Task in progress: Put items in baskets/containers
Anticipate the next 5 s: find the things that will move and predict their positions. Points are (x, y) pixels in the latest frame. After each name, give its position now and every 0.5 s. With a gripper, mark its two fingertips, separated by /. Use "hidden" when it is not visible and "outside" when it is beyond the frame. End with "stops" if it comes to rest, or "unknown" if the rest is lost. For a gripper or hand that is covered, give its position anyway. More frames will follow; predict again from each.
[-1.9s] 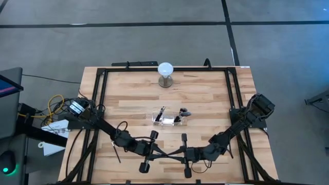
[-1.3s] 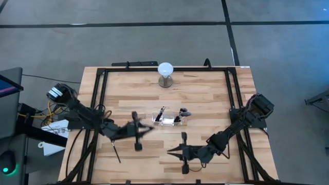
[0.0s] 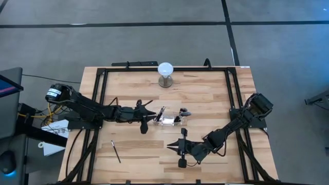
robot's left gripper: (156, 114)/(157, 116) (155, 110)/(156, 113) (146, 127)/(146, 130) (138, 143)/(138, 146) (144, 165)/(144, 167) (153, 168)/(153, 170) (147, 165)/(147, 166) (147, 157)/(147, 158) (148, 164)/(148, 165) (120, 174)/(120, 174) (109, 157)/(113, 158)
robot's right gripper: (167, 147)/(167, 146) (167, 148)/(167, 146) (168, 148)/(168, 146) (167, 145)/(168, 144) (168, 144)/(168, 143) (167, 139)/(167, 138) (166, 138)/(166, 136) (163, 134)/(163, 133) (165, 138)/(164, 137) (173, 145)/(173, 144) (176, 148)/(175, 147)

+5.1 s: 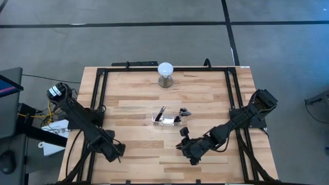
thin black makeup brush: (116, 152) (116, 152) (116, 152) (116, 152) (117, 151) (118, 151) (119, 151) (124, 148) (130, 142) (135, 136) (137, 131)
robot's left gripper: (107, 153)/(113, 154) (110, 148)/(117, 148) (111, 146)/(115, 147) (111, 148)/(114, 148) (113, 147)/(114, 147) (118, 146)/(119, 146) (121, 145)/(121, 145) (125, 144)/(125, 144) (131, 138)/(132, 139) (136, 132)/(136, 133) (137, 128)/(137, 128)
robot's right gripper: (176, 147)/(176, 146) (176, 146)/(176, 145) (176, 146)/(176, 145) (177, 146)/(176, 145) (177, 146)/(176, 145) (177, 146)/(176, 145) (177, 146)/(177, 145) (177, 146)/(177, 145) (179, 146)/(178, 145) (182, 145)/(182, 144) (183, 141)/(183, 139)

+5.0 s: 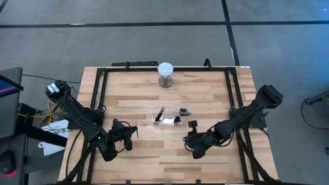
thin black makeup brush: (137, 131) (139, 129) (144, 132) (152, 139) (155, 136) (156, 131) (156, 123) (157, 119) (158, 116) stops
robot's left gripper: (137, 128)/(137, 128) (136, 122)/(137, 122) (144, 133)/(144, 134) (153, 136)/(153, 137) (155, 136)/(155, 137) (155, 130)/(155, 131) (156, 122)/(157, 123) (158, 119)/(158, 120) (159, 115)/(159, 116) stops
robot's right gripper: (183, 141)/(183, 139) (180, 134)/(180, 132) (181, 137)/(181, 135) (173, 141)/(172, 140) (165, 148)/(164, 144) (167, 146)/(165, 140) (167, 148)/(166, 143) (166, 146)/(166, 141) (182, 143)/(184, 139) (182, 137)/(185, 133) (182, 137)/(184, 133)

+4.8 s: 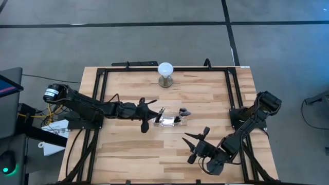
robot's left gripper: (159, 115)/(159, 115) (157, 113)/(157, 114) (156, 111)/(156, 112) (156, 112)/(157, 113) (156, 111)/(157, 114) (157, 110)/(158, 113) (152, 116)/(152, 120) (148, 121)/(147, 125) (148, 125)/(146, 129) (147, 124)/(146, 128) (147, 119)/(146, 123)
robot's right gripper: (182, 137)/(185, 133) (182, 137)/(184, 133) (182, 137)/(184, 133) (182, 137)/(184, 133) (182, 137)/(184, 133) (181, 139)/(183, 135) (178, 125)/(178, 123) (173, 114)/(173, 114) (169, 122)/(169, 121) (174, 112)/(174, 112) (181, 111)/(181, 111)

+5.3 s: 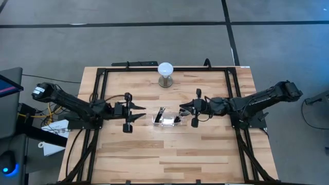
robot's left gripper: (146, 110)/(146, 114) (142, 97)/(142, 101) (142, 97)/(141, 101) (130, 99)/(130, 103) (122, 102)/(122, 106) (122, 103)/(121, 106) (124, 104)/(124, 104) (124, 110)/(124, 110) (128, 107)/(128, 107) (129, 108)/(129, 108) (129, 111)/(129, 111)
robot's right gripper: (180, 106)/(180, 106) (180, 97)/(180, 97) (179, 96)/(179, 96) (189, 98)/(189, 98) (203, 99)/(203, 99) (208, 102)/(208, 102) (208, 107)/(208, 107) (206, 104)/(206, 104) stops

